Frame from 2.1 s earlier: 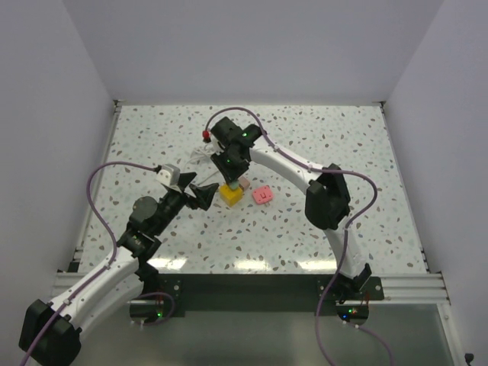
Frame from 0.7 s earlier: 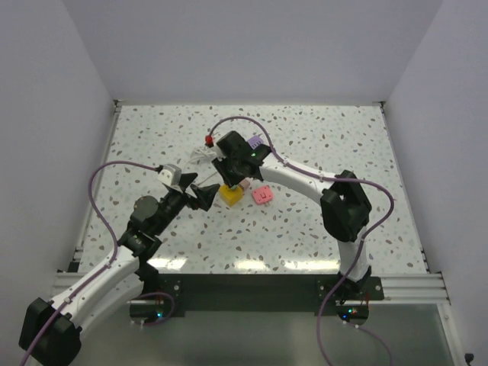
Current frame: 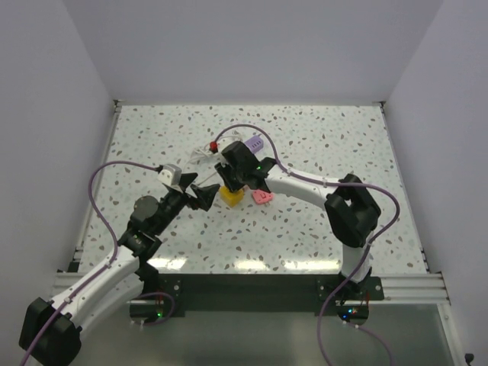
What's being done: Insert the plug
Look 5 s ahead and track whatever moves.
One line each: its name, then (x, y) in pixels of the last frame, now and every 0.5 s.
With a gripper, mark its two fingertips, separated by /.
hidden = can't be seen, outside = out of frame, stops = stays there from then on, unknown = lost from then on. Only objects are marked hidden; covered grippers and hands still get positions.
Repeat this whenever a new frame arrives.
green plug: (233, 187) (238, 187) (242, 187) (242, 188) (241, 187) (241, 188) (241, 189) (240, 187) (242, 187) (247, 186) (245, 184)
pale pinkish-brown plug: (245, 185) (249, 186) (252, 187) (251, 190) (248, 192) (245, 195) (244, 197) hidden hidden hidden (238, 195)
robot's left gripper: (197, 173)/(218, 184) (197, 173)/(218, 184) (199, 174)/(220, 187) (202, 175)/(222, 189) (202, 175)/(222, 189) (202, 174)/(222, 188) (203, 176)/(223, 190) (204, 177)/(224, 190) (204, 177)/(224, 190) (212, 177)/(230, 194) (217, 179)/(234, 198)
robot's right gripper: (229, 186)/(235, 182) (234, 186)/(240, 182) (238, 184)/(244, 180) (237, 186)/(243, 183) (234, 185)/(240, 183) (236, 184)/(242, 184) (237, 184)/(242, 184) (236, 181)/(241, 182) (238, 181)/(242, 183) (243, 180)/(247, 182) (244, 177)/(246, 179)

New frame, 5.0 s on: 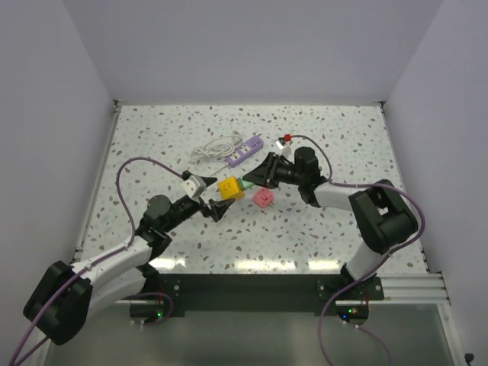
yellow cube socket: (231, 188) (229, 188) (229, 188) (234, 197) (239, 203) (241, 205) (241, 205) (241, 203) (240, 202) (242, 203) (244, 204)
green plug: (246, 184) (245, 182) (245, 182) (251, 194) (255, 201) (257, 203) (257, 203) (257, 201) (256, 200) (258, 203) (259, 205)
pale pinkish-brown plug: (238, 195) (237, 195) (236, 195) hidden hidden hidden hidden hidden hidden hidden (232, 210)
robot's left gripper: (217, 179)/(234, 198) (216, 179)/(234, 198) (220, 182)/(232, 197) (226, 190)/(237, 205) (230, 197)/(239, 212) (233, 196)/(242, 211) (233, 197)/(242, 211) (232, 195)/(241, 209) stops
robot's right gripper: (244, 177)/(246, 179) (243, 176)/(244, 178) (243, 176)/(244, 178) (243, 178)/(248, 183) (249, 180)/(261, 182) (253, 180)/(268, 180) (256, 179)/(273, 179) (268, 183)/(289, 182) (269, 189)/(290, 187) stops

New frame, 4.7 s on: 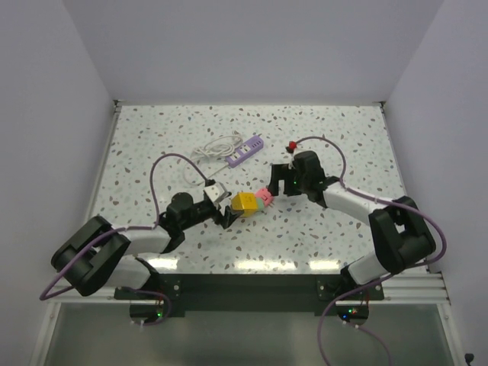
bright pink plug: (264, 197) (264, 197) (264, 197) (264, 198) (264, 198) (264, 191) (259, 169) (251, 163) (243, 161) (241, 158) (241, 157)
green plug: (259, 204) (259, 206) (259, 206) (257, 208) (255, 211) stops
robot's left gripper: (232, 193)/(244, 210) (229, 186)/(243, 205) (214, 176)/(233, 192) (209, 177)/(230, 191) (208, 176)/(230, 190) (207, 176)/(229, 190) (214, 177)/(235, 192) (231, 171)/(252, 185) (238, 163)/(256, 172) (245, 164)/(251, 166) (243, 161)/(246, 164)
robot's right gripper: (269, 189)/(290, 186) (268, 191)/(289, 188) (262, 191)/(284, 185) (257, 200)/(279, 191) (256, 202)/(277, 191) (261, 196)/(276, 188) (253, 169)/(270, 164) (244, 164)/(261, 162) (236, 165)/(253, 163) (235, 164)/(251, 162) (241, 161)/(266, 153)

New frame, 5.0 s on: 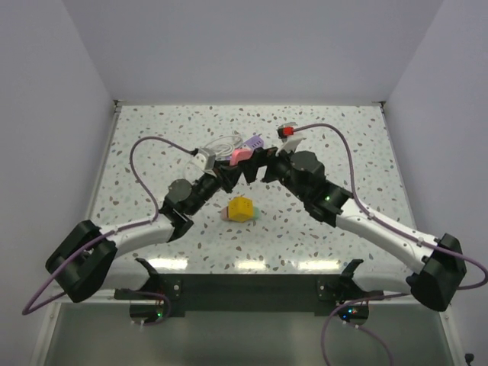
bright pink plug: (241, 156) (245, 176) (249, 196) (247, 202) (246, 195) (261, 173) (275, 174) (271, 184) (265, 192) (260, 198) (260, 199)
robot's left gripper: (242, 161)/(246, 163) (251, 186)/(253, 190) (251, 200)/(252, 205) (251, 203)/(252, 208) (248, 192)/(252, 213) (237, 185)/(248, 209) (215, 181)/(234, 200) (218, 193)/(235, 214) (225, 197)/(239, 220) (229, 194)/(244, 215) (231, 195)/(246, 215)
robot's right gripper: (240, 162)/(264, 154) (250, 192)/(264, 163) (251, 209)/(256, 183) (247, 206)/(247, 198) (246, 203)/(246, 198) (258, 175)/(260, 171) (273, 171)/(277, 169) (269, 184)/(272, 184) (264, 189)/(268, 189) (258, 197)/(261, 198) (258, 199)/(261, 200)

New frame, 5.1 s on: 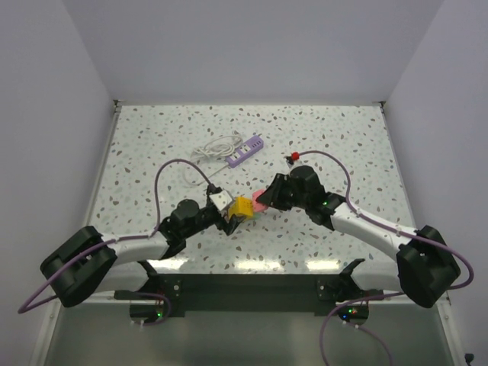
yellow cube socket: (241, 208) (242, 208) (242, 207) (242, 206) (242, 204) (247, 204) (255, 204) (255, 204) (253, 200) stops
bright pink plug: (260, 200) (259, 201) (259, 200) (258, 200) (256, 199) (261, 199) (270, 199) (269, 197) (266, 193) stops
green plug: (255, 213) (255, 213) (255, 212) (255, 211) (255, 210) (260, 209) (268, 209) (267, 208) (265, 206) stops
robot's left gripper: (231, 196)/(246, 216) (235, 198)/(248, 215) (236, 198)/(248, 213) (236, 198)/(248, 213) (235, 197)/(246, 211) (230, 187)/(248, 207) (223, 188)/(242, 201) (236, 198)/(252, 206) (238, 200)/(254, 207) (241, 198)/(256, 203) (241, 198)/(255, 201)
robot's right gripper: (258, 199)/(261, 200) (257, 200)/(260, 201) (257, 199)/(260, 200) (256, 199)/(260, 200) (253, 198)/(257, 199) (261, 198)/(264, 199) (268, 197)/(272, 198) (267, 196)/(271, 197) (265, 193)/(269, 193) stops

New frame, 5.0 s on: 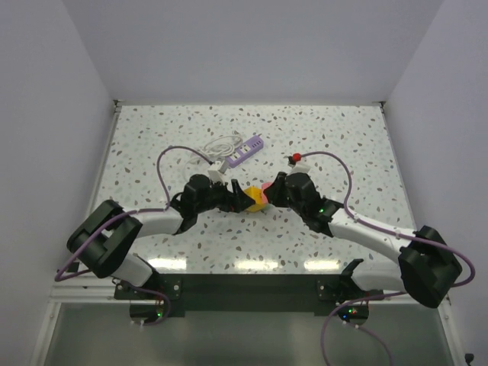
bright pink plug: (268, 193) (266, 189) (264, 185) (264, 183) (263, 185) (262, 186) (268, 192) (267, 200) (266, 208) (269, 213) (269, 213)
green plug: (266, 204) (266, 201) (265, 199) (265, 199) (265, 199) (265, 200) hidden hidden (267, 194) stops
pale pinkish-brown plug: hidden hidden hidden hidden hidden hidden (240, 207) (241, 201) (242, 195) (242, 199) (242, 199)
robot's left gripper: (241, 198)/(255, 201) (242, 196)/(255, 199) (241, 194)/(253, 196) (240, 194)/(253, 195) (240, 194)/(253, 195) (238, 193)/(254, 196) (229, 180)/(248, 186) (223, 180)/(243, 185) (221, 181)/(242, 186) (220, 182)/(240, 188) (215, 180)/(237, 186)
robot's right gripper: (265, 191)/(269, 191) (265, 189)/(269, 190) (260, 184)/(265, 184) (259, 183)/(263, 183) (259, 184)/(263, 184) (260, 184)/(264, 184) (266, 191)/(270, 190) (267, 197)/(271, 196) (265, 217)/(269, 217) (264, 222)/(276, 220) (262, 215)/(289, 209)

